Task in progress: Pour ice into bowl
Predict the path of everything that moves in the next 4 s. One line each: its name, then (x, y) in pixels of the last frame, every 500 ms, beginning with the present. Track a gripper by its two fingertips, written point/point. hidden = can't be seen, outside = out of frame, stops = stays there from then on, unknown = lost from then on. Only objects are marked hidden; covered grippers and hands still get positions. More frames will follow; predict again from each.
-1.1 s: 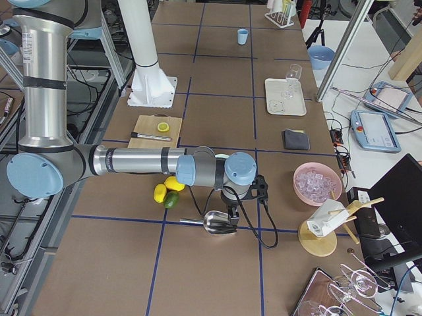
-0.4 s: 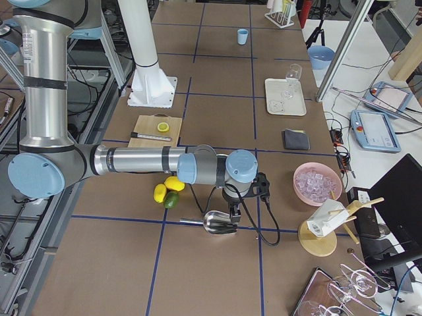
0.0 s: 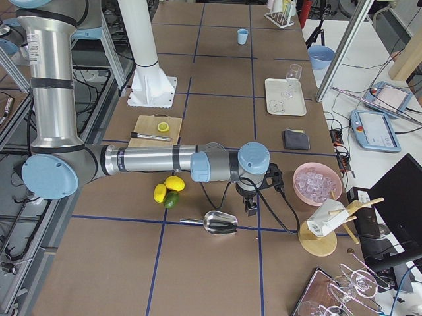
pale green bowl: hidden (223, 168) (223, 168) (223, 168) (223, 168) (223, 168) (223, 164) (224, 157) (228, 143)
robot's left gripper: outside outside outside/(243, 4) outside/(242, 5) outside/(242, 4) outside/(242, 4) outside/(242, 4) outside/(242, 5) (242, 4)/(239, 10)
robot's right gripper: (241, 187)/(247, 210) (242, 183)/(246, 206) (249, 167)/(250, 187) (243, 157)/(242, 174) (229, 163)/(228, 180) (224, 168)/(221, 185) (221, 171)/(219, 183) (220, 176)/(220, 177) (223, 157)/(223, 158)

